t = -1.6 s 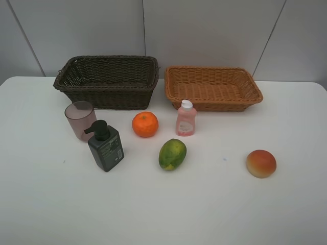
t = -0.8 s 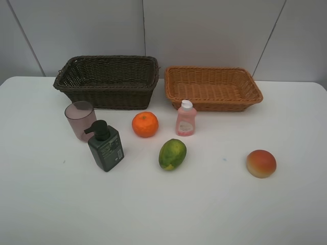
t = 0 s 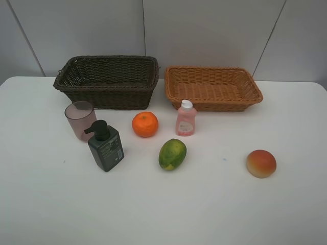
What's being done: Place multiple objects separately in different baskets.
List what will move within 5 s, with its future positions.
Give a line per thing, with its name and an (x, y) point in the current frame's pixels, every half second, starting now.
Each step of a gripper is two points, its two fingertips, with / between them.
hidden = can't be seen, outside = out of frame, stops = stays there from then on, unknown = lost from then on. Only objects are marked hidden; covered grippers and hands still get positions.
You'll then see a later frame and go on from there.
black robot gripper: outside outside outside outside outside (243, 150)/(283, 153) (243, 154)/(283, 159) (240, 163)/(279, 167) (240, 166)/(276, 169) (243, 166)/(273, 167) (243, 163)/(273, 163)

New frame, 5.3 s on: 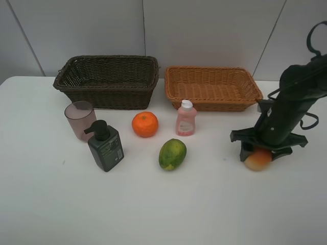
red-yellow peach: (258, 157) (247, 107) (229, 87) (213, 89) (211, 90) (211, 90) (211, 90) hidden hidden hidden hidden
black robot gripper: (242, 161)/(272, 161) (232, 112)/(261, 109) (215, 91)/(241, 88) (202, 91)/(224, 89) (201, 90)/(229, 87) (197, 93)/(230, 92) (188, 102)/(227, 106) (170, 119)/(211, 125) (153, 135)/(197, 143) (154, 149)/(195, 156) (152, 156)/(191, 162)

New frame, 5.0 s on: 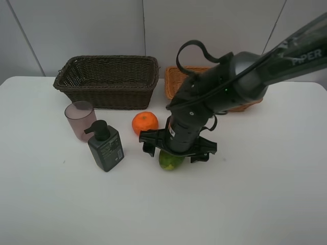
green mango: (173, 154) (173, 154) (171, 155) (171, 151) (180, 141) (210, 110) (209, 75) (202, 79) (195, 84) stops
black robot gripper: (152, 156)/(192, 162) (154, 158)/(186, 163) (155, 158)/(184, 162) (155, 155)/(184, 156) (163, 148)/(193, 144) (194, 120)/(223, 113) (196, 82)/(221, 76) (190, 84)/(213, 79) (184, 85)/(206, 81) (178, 80)/(206, 73) (180, 82)/(206, 67)

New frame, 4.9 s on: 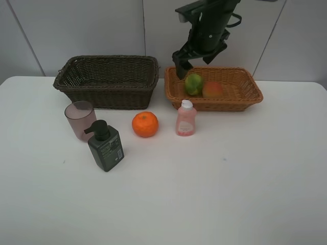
pink bottle with white cap: (186, 119) (186, 119) (186, 119) (186, 119) (186, 119) (186, 120) (186, 121) (177, 94) (159, 62) (131, 46) (130, 68)
black robot gripper: (181, 79)/(208, 64) (177, 97)/(194, 85) (189, 122)/(196, 108) (186, 130)/(192, 115) (184, 137)/(188, 121) (186, 132)/(188, 122) (188, 129)/(189, 122) (173, 98)/(179, 92) (153, 62)/(164, 57) (125, 48)/(136, 44) (125, 71)/(135, 67)

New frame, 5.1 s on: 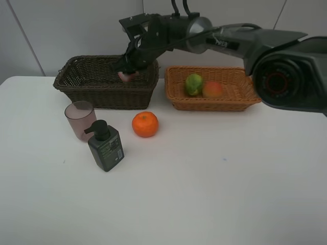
pink bottle with white cap: (130, 72) (131, 81) (135, 86) (135, 86) (135, 86) (135, 86) hidden hidden hidden hidden hidden
orange: (145, 125) (145, 125) (145, 125) (145, 125) (145, 125) (145, 125) (145, 125) (145, 125) (144, 125) (144, 125) (163, 117)
black robot gripper: (126, 75)/(135, 71) (125, 82)/(137, 79) (121, 76)/(147, 69) (141, 77)/(165, 66) (157, 111)/(173, 96) (154, 128)/(165, 112) (147, 134)/(157, 118) (142, 139)/(152, 122) (143, 141)/(151, 125) (143, 141)/(151, 125) (156, 129)/(173, 114)

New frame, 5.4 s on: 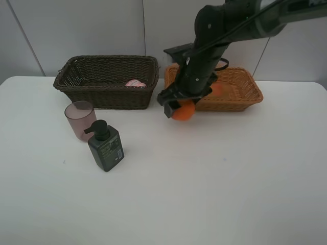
orange: (182, 109) (228, 80) (241, 73) (235, 85) (236, 83) stops
black robot gripper: (169, 117)/(195, 104) (214, 84)/(242, 78) (228, 75)/(254, 72) (224, 85)/(248, 82) (221, 81)/(250, 78) (243, 87)/(280, 85) (271, 98)/(316, 97) outside outside outside outside

